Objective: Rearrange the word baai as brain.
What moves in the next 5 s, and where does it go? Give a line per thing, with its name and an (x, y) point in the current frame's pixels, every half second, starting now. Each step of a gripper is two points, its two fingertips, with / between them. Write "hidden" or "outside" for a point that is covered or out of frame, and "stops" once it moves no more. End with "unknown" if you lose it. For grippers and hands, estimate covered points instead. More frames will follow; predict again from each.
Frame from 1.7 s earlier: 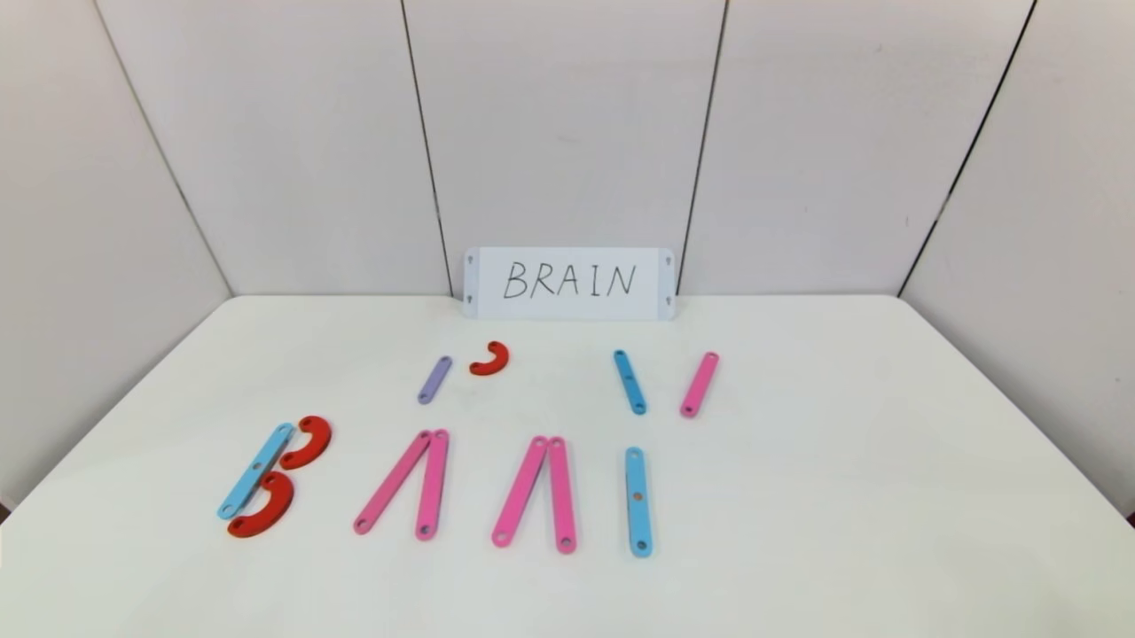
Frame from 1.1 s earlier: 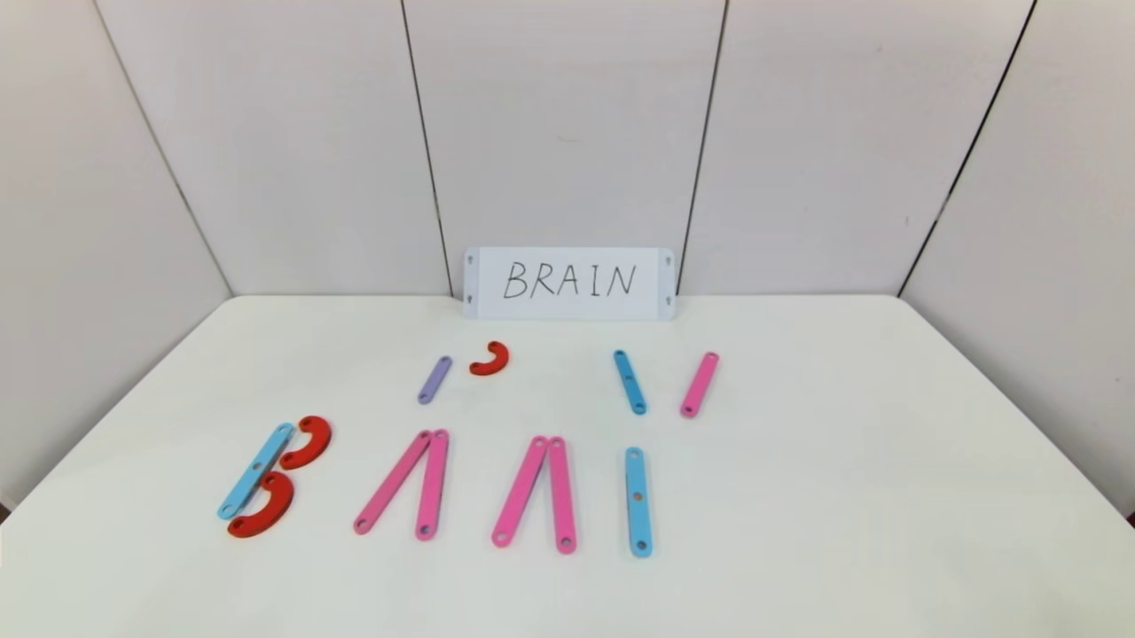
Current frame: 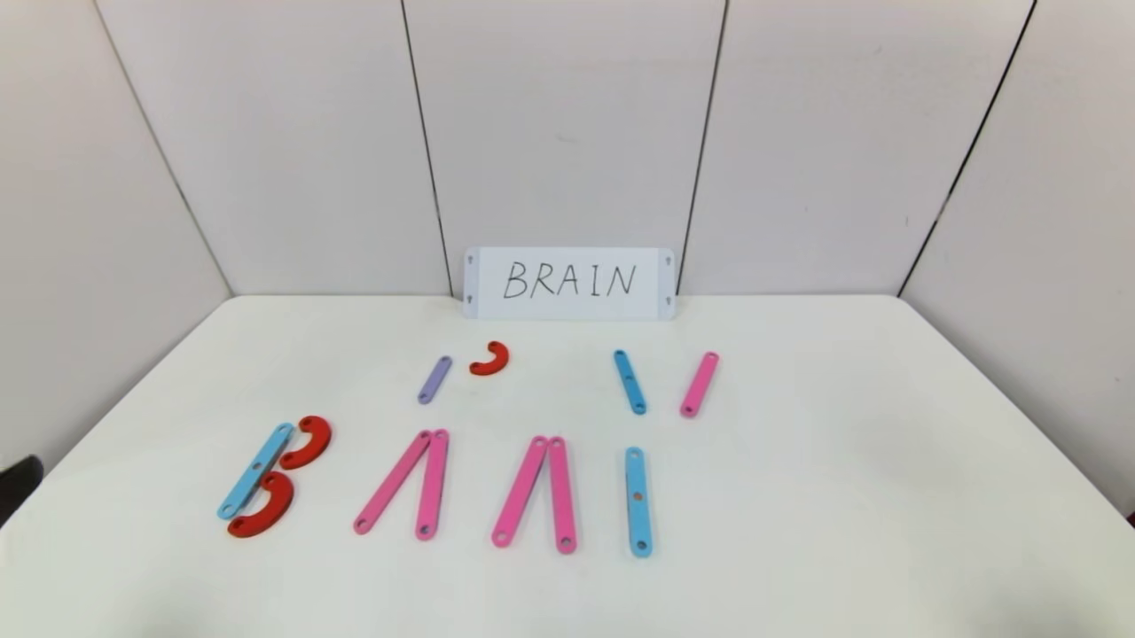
long pink strip: (392, 482) (392, 482) (392, 482) (392, 482) (392, 482) (388, 480) (385, 478) (381, 473) (374, 422) (366, 370) (349, 335)
robot's left gripper: outside/(41, 458) (122, 311)/(231, 321) (289, 347)/(367, 374) (310, 414)/(378, 450) (324, 450)/(390, 486) (338, 456)/(402, 489) (346, 462)/(405, 491) (369, 473)/(384, 481) (372, 468)/(381, 472) (358, 367)/(368, 369) (341, 332)/(351, 333)
robot's right gripper: outside (1036, 284)/outside (890, 296)/(974, 288) (837, 338)/(911, 329) (821, 355)/(892, 345) (818, 362)/(889, 351) (817, 365)/(888, 354) stops

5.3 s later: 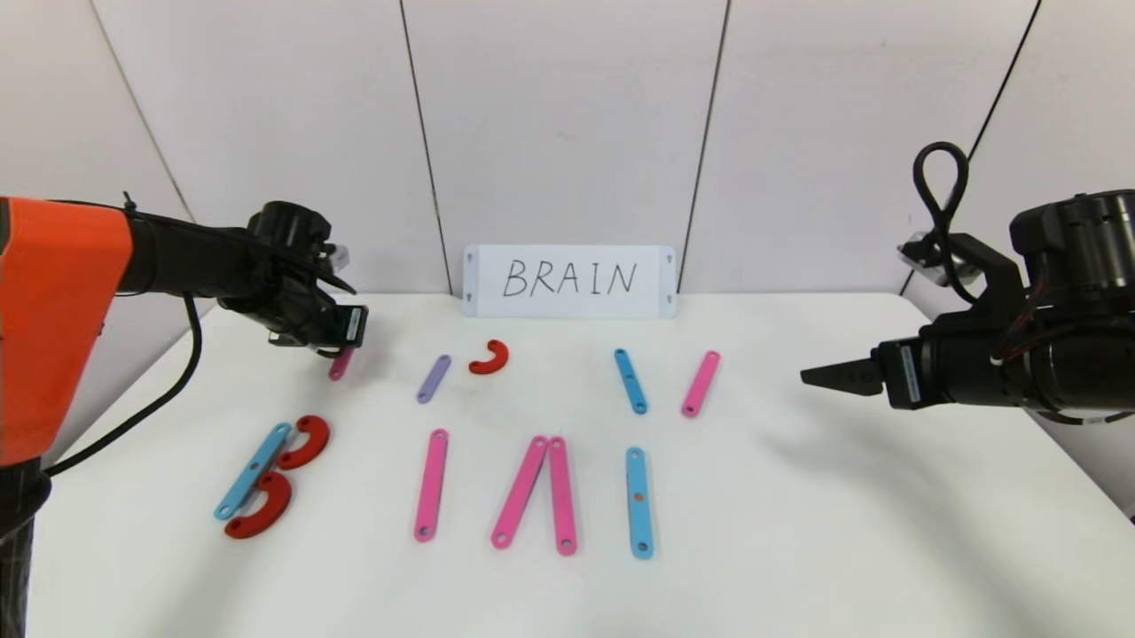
long pink strip: (431, 484) (431, 484) (431, 484) (431, 484) (431, 484) (431, 484) (431, 484) (431, 484) (425, 486) (423, 478) (446, 424)
robot's left gripper: (344, 342)/(353, 343) (350, 352)/(360, 352) (331, 352)/(377, 351) (309, 342)/(376, 340) (335, 357)/(410, 355) (360, 408)/(440, 408) (378, 444)/(460, 443) (379, 459)/(461, 459) (400, 466)/(440, 467) (417, 468)/(429, 468) (441, 405)/(453, 405)

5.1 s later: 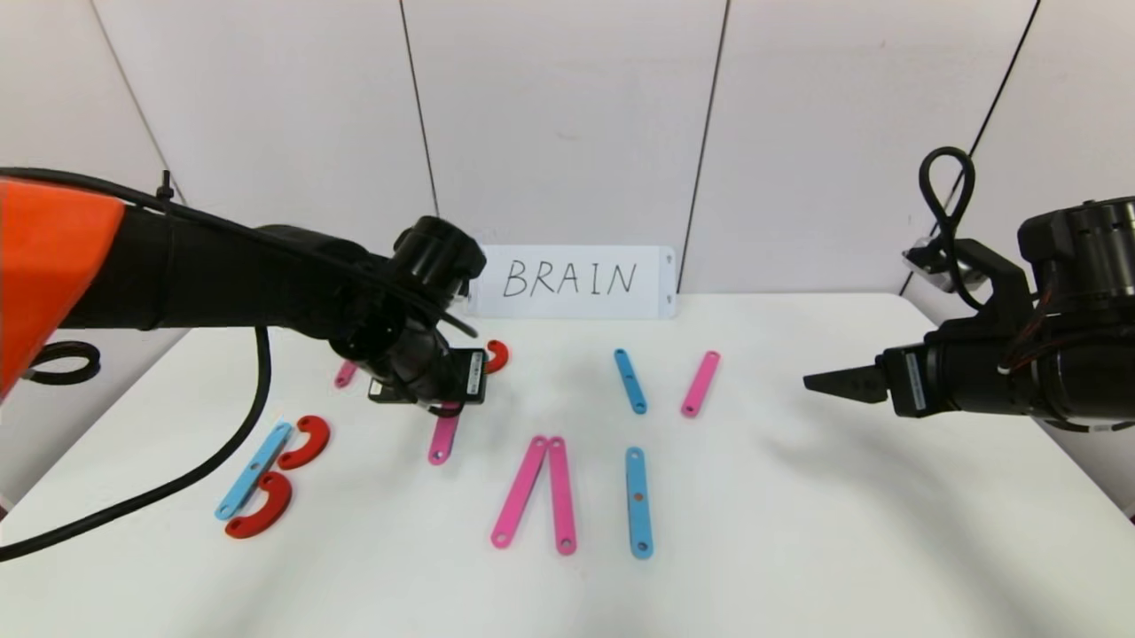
long pink strip: (449, 416) (504, 396) (558, 375) (577, 378) stops
robot's left gripper: (448, 394)/(460, 395) (513, 351)/(525, 352) (559, 349)/(569, 349) (574, 363)/(584, 364) (578, 366)/(588, 367) (563, 365)/(607, 366) (555, 364)/(620, 365) (531, 342)/(598, 342) (440, 313)/(508, 310) (378, 304)/(448, 298) (323, 312)/(395, 307)

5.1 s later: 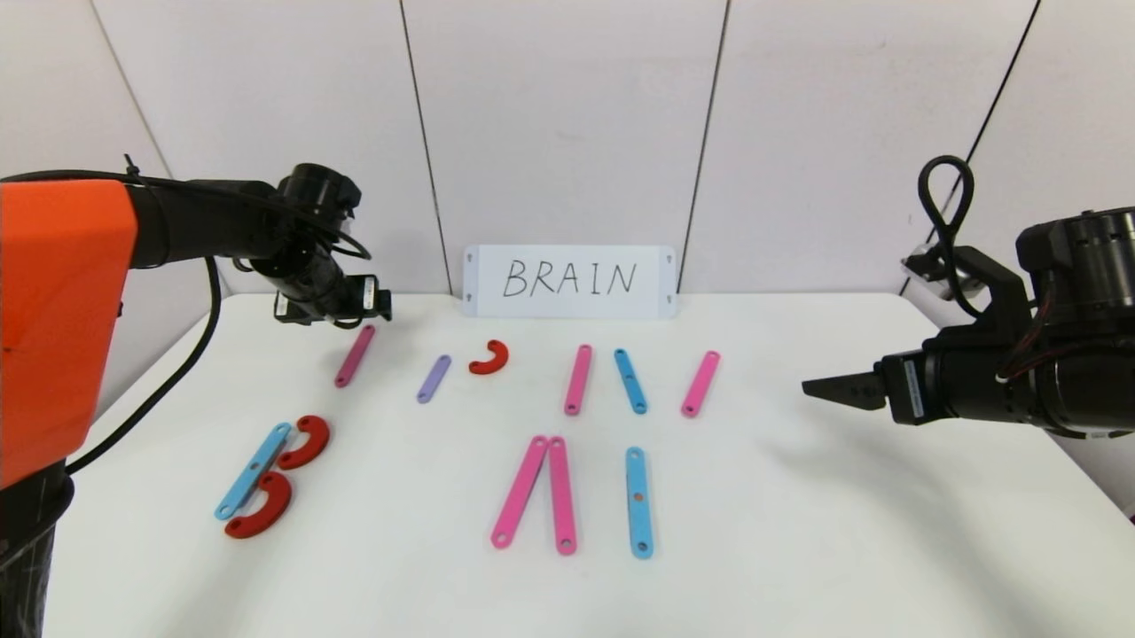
long pink strip: (355, 356) (355, 356) (355, 356) (353, 356) (349, 356) (349, 362) (349, 401) (359, 438) (370, 460) (375, 472) (374, 479)
robot's left gripper: (312, 320)/(385, 315) (301, 341)/(370, 337) (313, 356)/(379, 352) (328, 356)/(370, 353) (346, 357)/(354, 356) (346, 354)/(356, 352) (344, 401)/(356, 400) (356, 438)/(368, 438) (365, 458)/(377, 458) (371, 468)/(383, 468) (366, 475)/(377, 475)
robot's right gripper: (816, 384)/(886, 371) (809, 381)/(879, 367) (809, 382)/(879, 369) (808, 384)/(878, 370) (806, 387)/(876, 372) (804, 390)/(873, 375) (804, 391)/(873, 375) (802, 393)/(871, 378) stops

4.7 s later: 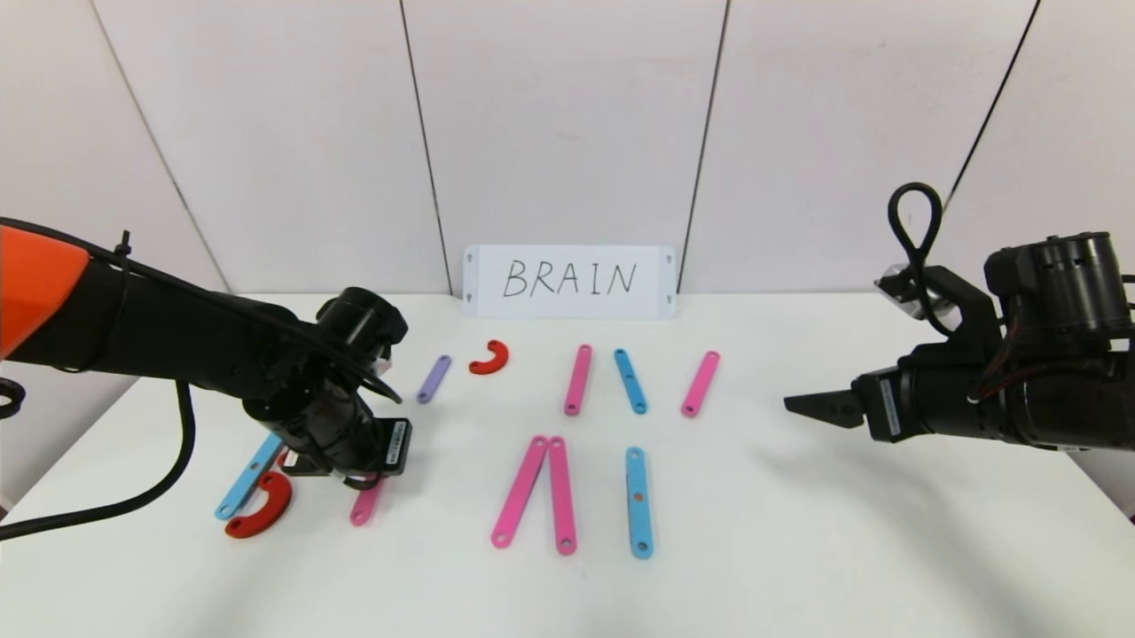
robot's left gripper: (369, 471)/(381, 471) (367, 476)/(378, 476) (368, 476)/(379, 476) (360, 476)/(391, 477) (336, 475)/(418, 477) (349, 473)/(432, 471) (348, 466)/(432, 463) (356, 434)/(439, 438) (400, 363)/(473, 375) (439, 350)/(504, 360) (453, 352)/(516, 362)

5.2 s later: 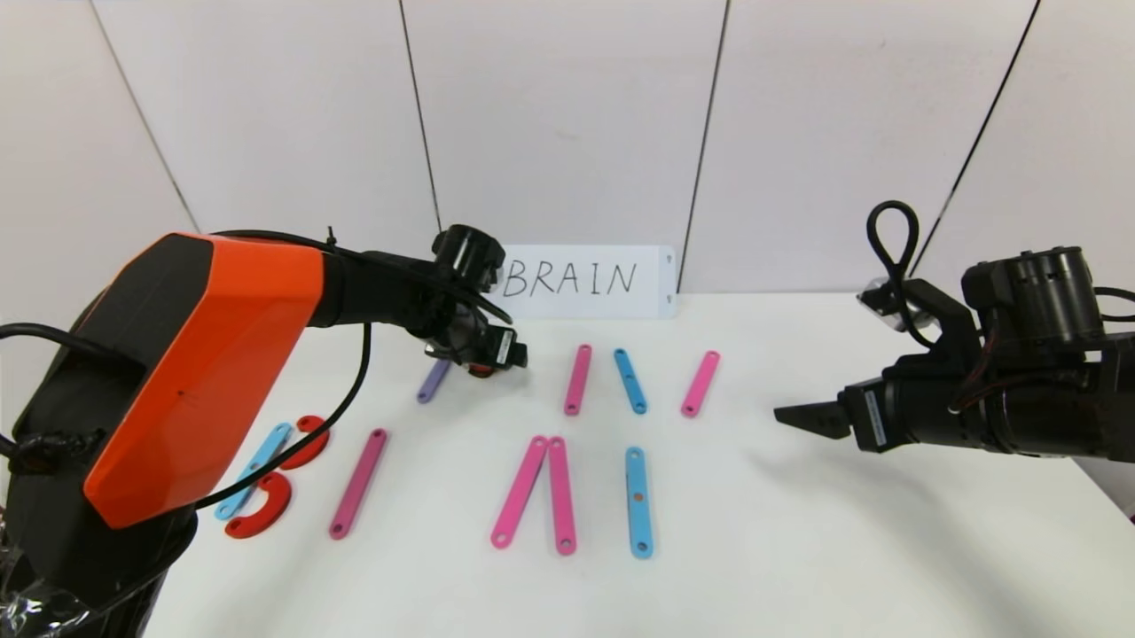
red curved piece: (491, 358) (491, 358) (491, 361) (491, 362) (489, 352) (472, 370) (451, 397) (431, 425) (422, 441) (415, 442) (410, 443)
robot's left gripper: (461, 347)/(522, 358) (470, 349)/(529, 361) (488, 355)/(511, 360) (495, 358)/(504, 360) (492, 346)/(501, 347) (478, 342)/(489, 343) (444, 375)/(457, 375) (433, 414)/(446, 413) (426, 428)/(438, 428) (418, 428)/(430, 428) (414, 430)/(426, 430)

